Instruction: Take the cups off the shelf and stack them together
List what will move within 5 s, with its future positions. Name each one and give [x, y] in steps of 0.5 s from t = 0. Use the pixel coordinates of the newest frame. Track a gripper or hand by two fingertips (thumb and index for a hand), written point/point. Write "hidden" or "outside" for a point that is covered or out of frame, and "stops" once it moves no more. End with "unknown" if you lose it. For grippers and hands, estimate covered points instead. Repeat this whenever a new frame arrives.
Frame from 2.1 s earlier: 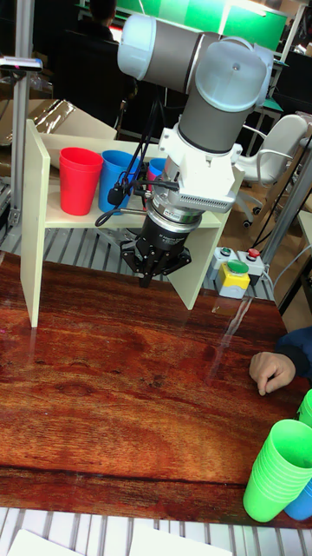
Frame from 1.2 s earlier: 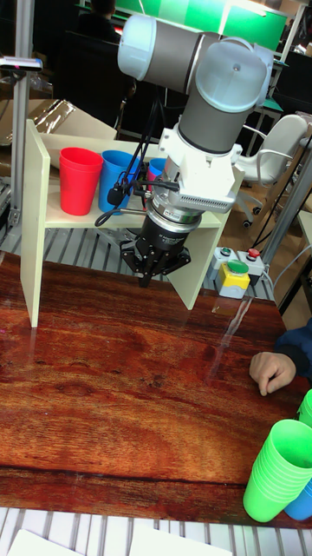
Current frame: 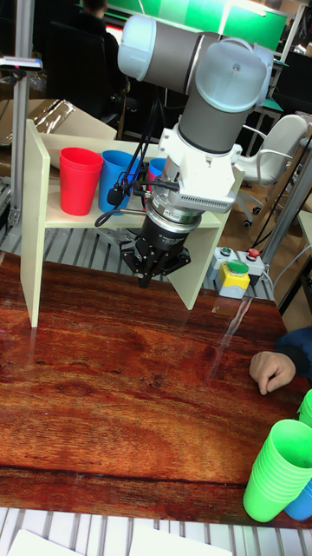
black robot gripper: [141, 286]/[146, 287] [145, 284]/[150, 285] [151, 281]/[155, 282] [156, 279]/[160, 280] [180, 249]/[185, 250] [189, 235]/[195, 236] [195, 224]/[201, 225] [197, 218]/[205, 218] [199, 211]/[210, 210] [200, 205]/[215, 202] [190, 183]/[208, 178]

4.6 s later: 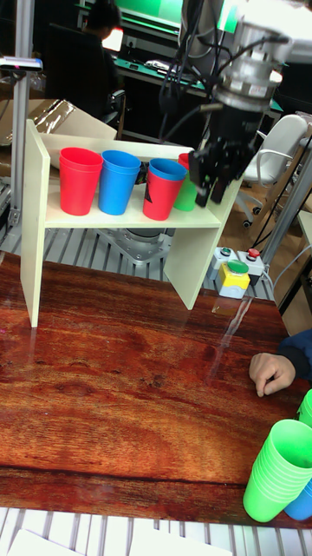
red cup with blue cup nested inside: [163, 188] [163, 188] [163, 188] [163, 188] [163, 188] [164, 188] [165, 188] [177, 187] [184, 208] [189, 263] [187, 293]
green cup with red cup nested inside: [191, 182] [191, 182] [191, 182] [191, 182] [191, 182] [190, 183] [190, 185] [204, 185] [212, 207] [218, 259] [216, 289]
black robot gripper: [200, 205]/[215, 202] [187, 177]/[206, 172] [179, 162]/[200, 156] [175, 167]/[195, 159] [170, 172]/[191, 163] [173, 175]/[186, 169] [176, 176]/[181, 173] [189, 174]/[194, 171] [196, 194]/[202, 191] [202, 247]/[207, 243] [199, 277]/[205, 274]

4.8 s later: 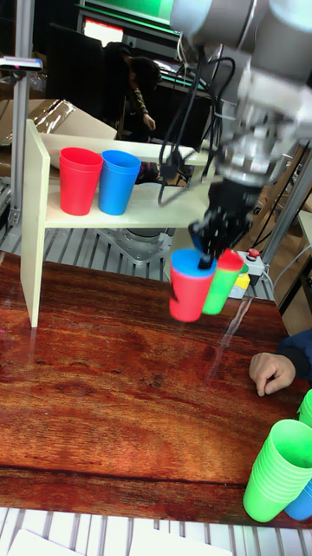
red cup with blue cup nested inside: [191, 284] [180, 306] [170, 328] [161, 341] [154, 350] [151, 354] [151, 355] stops
green cup with red cup nested inside: [221, 280] [210, 302] [199, 323] [189, 335] [180, 342] [176, 345] stops
black robot gripper: [204, 268]/[209, 264] [193, 292]/[198, 288] [182, 316]/[187, 312] [174, 331]/[178, 328] [166, 341]/[171, 337] [163, 335]/[168, 331] [163, 319]/[170, 314] [163, 304]/[171, 298] [167, 260]/[176, 256] [170, 256]/[178, 253] [174, 252]/[180, 249]
human hand on the left: [267, 393]/[261, 395] [267, 393]/[261, 395] [267, 393]/[261, 395] [267, 393]/[261, 395] [268, 392]/[261, 395] [268, 392]/[261, 395] [268, 392]/[261, 395] [268, 392]/[261, 395] [265, 387]/[258, 390] [239, 347]/[239, 342] [207, 297]/[216, 281]

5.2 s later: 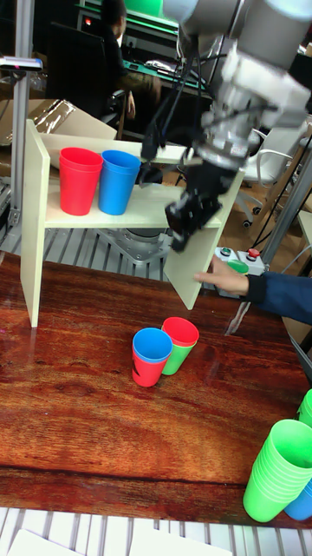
nested pair of red cups: [79, 180] [81, 185] [82, 190] [83, 194] [82, 194] [87, 196] [94, 198] [101, 198] [118, 192] [140, 222] [163, 261]
nested pair of blue cups: [118, 182] [119, 185] [120, 189] [120, 191] [118, 191] [123, 193] [128, 196] [134, 196] [146, 192] [166, 221] [189, 258]
cream wooden shelf: [122, 215] [120, 218] [118, 222] [115, 224] [113, 223] [112, 226] [113, 228] stops
black robot gripper: [176, 250]/[181, 248] [156, 222]/[164, 220] [137, 194]/[148, 192] [119, 171]/[133, 169] [110, 167]/[124, 166] [111, 174]/[121, 172] [113, 184]/[121, 181] [117, 189]/[123, 185] [132, 185]/[138, 181] [153, 215]/[158, 211] [176, 253]/[180, 249]
human hand on the left: [195, 277]/[207, 257] [192, 276]/[204, 258] [189, 275]/[202, 260] [186, 275]/[199, 261] [183, 272]/[196, 259] [182, 271]/[195, 259] [182, 271]/[194, 260] [186, 274]/[195, 263] [208, 291]/[200, 273] [227, 311]/[216, 297] [244, 333]/[236, 325]

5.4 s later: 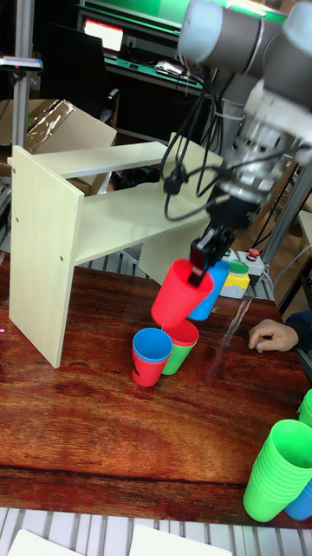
red cup with blue cup nested inside: [151, 356] [150, 357] [150, 358] [149, 359] [148, 361] [147, 363] [148, 364] stops
green cup with red cup nested inside: [176, 345] [177, 346] [177, 347] [178, 349] [178, 351] stops
nested pair of red cups: [181, 293] [174, 304] [167, 315] [166, 321] [166, 326] [166, 331] [160, 341] [154, 352] [152, 356] stops
nested pair of blue cups: [207, 288] [198, 298] [190, 308] [189, 314] [188, 318] [188, 323] [185, 331] [182, 339] [181, 342] stops
black robot gripper: [194, 284]/[198, 279] [186, 295]/[190, 290] [178, 307]/[182, 301] [176, 313]/[181, 307] [176, 317]/[181, 312] [177, 319]/[181, 314] [177, 312]/[182, 307] [178, 305]/[182, 301] [180, 282]/[184, 280] [182, 250]/[187, 249] [184, 224]/[189, 225]
human hand on the left: [258, 350]/[251, 348] [259, 351]/[251, 348] [259, 351]/[252, 348] [259, 351]/[252, 349] [259, 351]/[252, 349] [259, 351]/[253, 350] [259, 351]/[253, 350] [259, 351]/[253, 350] [240, 333]/[238, 329] [208, 303]/[213, 293] [182, 279]/[193, 265]

